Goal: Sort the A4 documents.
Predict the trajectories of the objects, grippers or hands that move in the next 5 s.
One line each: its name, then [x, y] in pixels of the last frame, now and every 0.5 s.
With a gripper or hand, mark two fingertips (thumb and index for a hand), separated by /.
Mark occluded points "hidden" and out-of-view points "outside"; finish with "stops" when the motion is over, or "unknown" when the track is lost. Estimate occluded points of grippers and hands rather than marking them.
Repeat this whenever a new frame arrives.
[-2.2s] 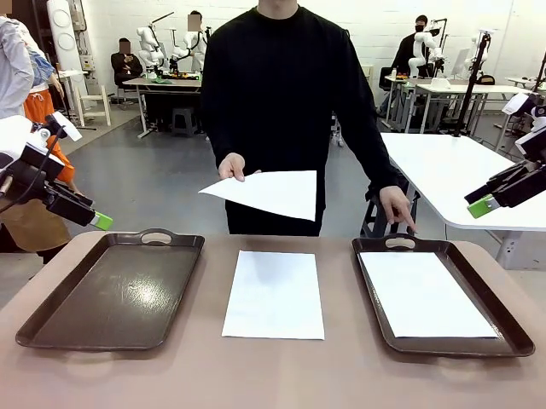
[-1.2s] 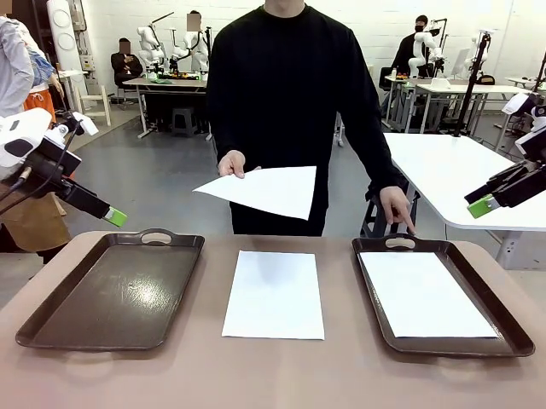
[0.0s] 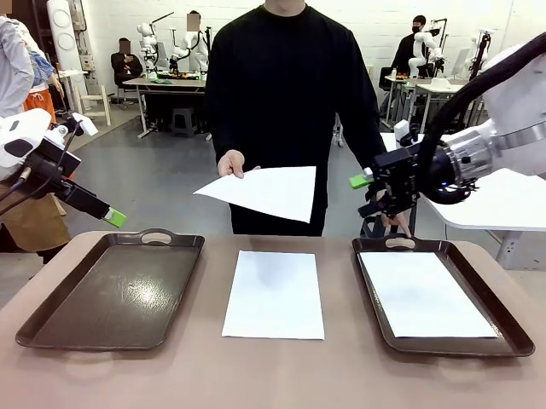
white A4 sheet: [266, 190] [267, 191] [270, 192] [272, 193] [273, 194] [271, 197] [269, 200] [272, 211] [288, 219] stops
hand on the left: [241, 177]/[231, 181] [242, 178]/[232, 181] [244, 179]/[234, 182] [246, 179]/[235, 183] [247, 180]/[235, 183] [246, 179]/[235, 183] [245, 179]/[235, 183] [230, 196]/[231, 201] [227, 233]/[232, 231] [223, 233]/[229, 231] [222, 233]/[228, 231]
robot's right gripper: [361, 214]/[352, 186] [322, 219]/[312, 187] [308, 208]/[302, 172] [300, 209]/[294, 174] [297, 207]/[293, 185] [292, 200]/[291, 195] [292, 200]/[292, 199] stops

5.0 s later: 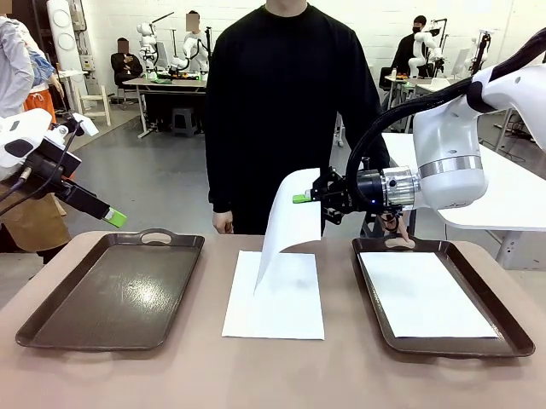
white A4 sheet: [284, 220] [285, 220] [286, 219] [311, 218] [370, 217] [384, 234] [394, 254] [405, 272] [417, 283] [419, 286] [420, 288]
hand on the right: [386, 229]/[411, 245] [385, 228]/[409, 245] [384, 228]/[409, 243] [384, 227]/[408, 242] [385, 227]/[408, 239] [385, 226]/[408, 237] [386, 225]/[408, 233] [386, 225]/[407, 233] [387, 225]/[408, 233] [388, 226]/[411, 235] [379, 226]/[400, 235]
robot's right gripper: [292, 201]/[292, 200] [292, 201]/[292, 200] [292, 201]/[292, 200] [309, 192]/[309, 192] [386, 189]/[386, 189] [387, 218]/[386, 217] [401, 233]/[401, 232] [415, 254]/[415, 254] [431, 271]/[431, 271] [435, 275]/[431, 272] [445, 275]/[430, 266]

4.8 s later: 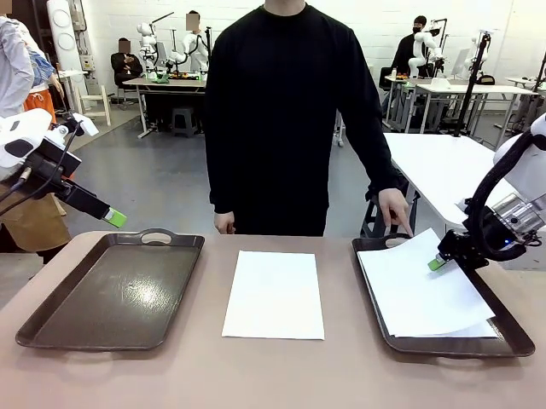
hand on the left: [224, 233]/[229, 231] [224, 233]/[230, 231] [225, 233]/[231, 231] [225, 233]/[231, 231] [227, 233]/[232, 231] [228, 233]/[233, 230] [231, 233]/[235, 229] [234, 232]/[237, 228] [236, 231]/[240, 227] [238, 231]/[242, 228] [240, 232]/[236, 234]
hand on the right: [388, 226]/[412, 236] [366, 226]/[383, 233] [344, 227]/[354, 230] [328, 228]/[331, 228] [331, 230]/[330, 226] [332, 231]/[330, 226] [332, 232]/[329, 227] [334, 232]/[331, 226] [337, 232]/[334, 226] [340, 233]/[336, 227] [326, 225]/[325, 224]
robot's right gripper: [438, 275]/[429, 267] [462, 275]/[439, 265] [471, 271]/[444, 261] [471, 271]/[444, 261] [471, 271]/[444, 261] [471, 271]/[444, 261] [487, 225]/[470, 225] [480, 215]/[477, 223] [480, 207]/[480, 219] [483, 210]/[485, 222] [484, 210]/[485, 221]

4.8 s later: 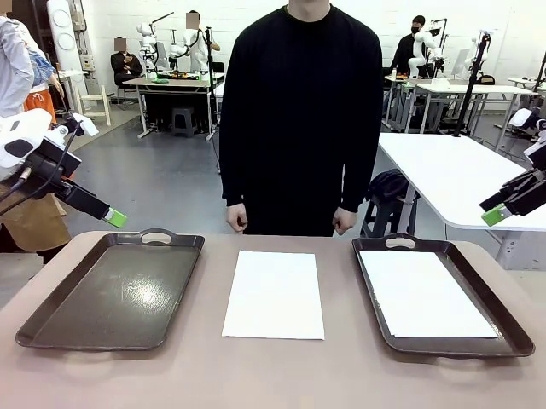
white A4 sheet: [275, 294] [275, 294] [275, 293] [269, 285] [266, 247] [267, 201] [268, 197] [284, 199] [284, 195] [286, 193] [288, 189]
hand on the left: [238, 231]/[242, 228] [243, 234]/[228, 245] [249, 250]/[232, 253] [242, 247]/[231, 249] [238, 219]/[229, 223] [241, 189]/[229, 193] [243, 184]/[232, 189] [246, 191]/[236, 197] [209, 219]/[194, 228] [157, 222]/[135, 245] [158, 220]/[134, 243]
hand on the right: [340, 233]/[336, 228] [305, 211]/[309, 218] [302, 228]/[318, 247] [299, 235]/[322, 259] [296, 215]/[315, 231] [295, 188]/[306, 192] [300, 185]/[312, 188] [310, 187]/[322, 189] [311, 187]/[322, 187] [309, 186]/[321, 187] [314, 181]/[325, 182]

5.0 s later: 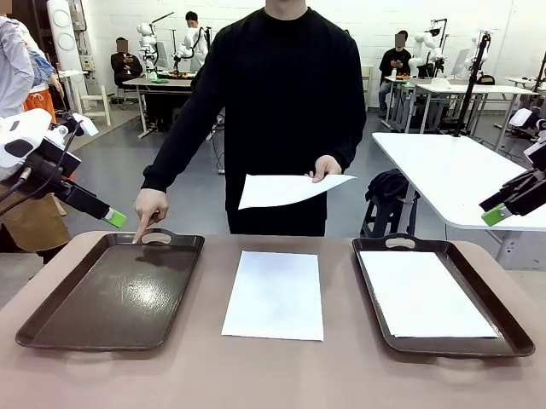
hand on the left: [158, 220]/[134, 243] [165, 216]/[142, 239] stops
robot's left gripper: [121, 222]/[104, 210] [122, 222]/[104, 210] [149, 231]/[128, 231] [195, 212]/[175, 233] [234, 199]/[215, 228] [231, 185]/[212, 215] [249, 185]/[232, 219] [265, 177]/[252, 214] [270, 172]/[259, 209] [264, 173]/[255, 206] [269, 179]/[264, 196]

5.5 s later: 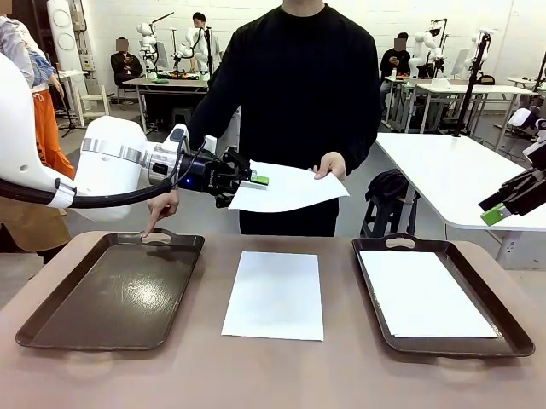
white A4 sheet: [286, 188] [285, 191] [287, 203] [268, 209] [272, 210] [265, 210] [236, 214] [207, 218] [187, 228] [178, 247] [169, 267]
hand on the right: [316, 178]/[328, 181] [319, 179]/[329, 183] [328, 182]/[332, 192] [327, 230]/[334, 230] [336, 234]/[341, 235] stops
robot's left gripper: [268, 185]/[267, 189] [268, 186]/[268, 186] [268, 188]/[268, 188] [268, 188]/[268, 188] [268, 188]/[268, 188] [268, 188]/[268, 188] [264, 186]/[264, 186] [215, 193]/[215, 193] [193, 203]/[193, 203] [184, 224]/[184, 224] [169, 247]/[169, 247]

